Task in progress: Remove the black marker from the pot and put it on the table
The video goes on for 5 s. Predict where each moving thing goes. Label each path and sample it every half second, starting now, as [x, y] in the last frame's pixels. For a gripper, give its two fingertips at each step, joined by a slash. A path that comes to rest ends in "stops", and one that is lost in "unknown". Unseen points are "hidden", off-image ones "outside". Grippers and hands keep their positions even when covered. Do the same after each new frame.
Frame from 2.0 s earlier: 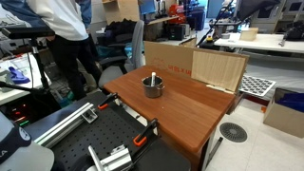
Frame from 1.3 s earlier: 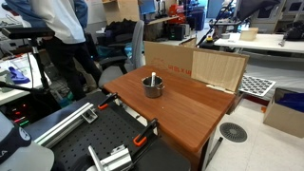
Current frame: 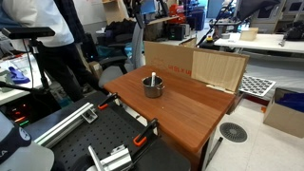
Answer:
gripper: [167, 12]/[144, 26] [168, 38]/[146, 47] [161, 57]/[140, 60] [161, 69]/[140, 71] [160, 74]/[141, 76] [162, 76]/[144, 78] [164, 78]/[146, 80] [163, 79]/[150, 80] [162, 79]/[157, 79] [163, 79]/[154, 80] [161, 78]/[157, 79]

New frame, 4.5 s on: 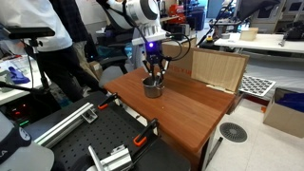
black and white marker: [156, 83] [157, 82] [160, 76] [163, 64] [171, 62] [176, 77] [181, 93] [185, 99] [189, 104] stops
gripper: [163, 79]/[155, 80] [161, 78]/[157, 79] [163, 70]/[159, 71] [165, 57]/[161, 57] [175, 53]/[170, 53] [182, 67]/[177, 67] [186, 84]/[181, 84] [189, 96]/[184, 96] [195, 95]/[188, 96] [203, 90]/[184, 91] [205, 86]/[183, 88]

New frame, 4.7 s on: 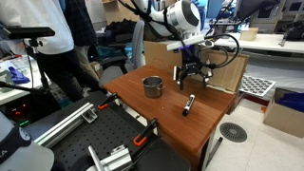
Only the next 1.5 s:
gripper: [205, 88]/[183, 90] [204, 78]/[183, 82] [196, 57]/[176, 63] [192, 55]/[172, 61]

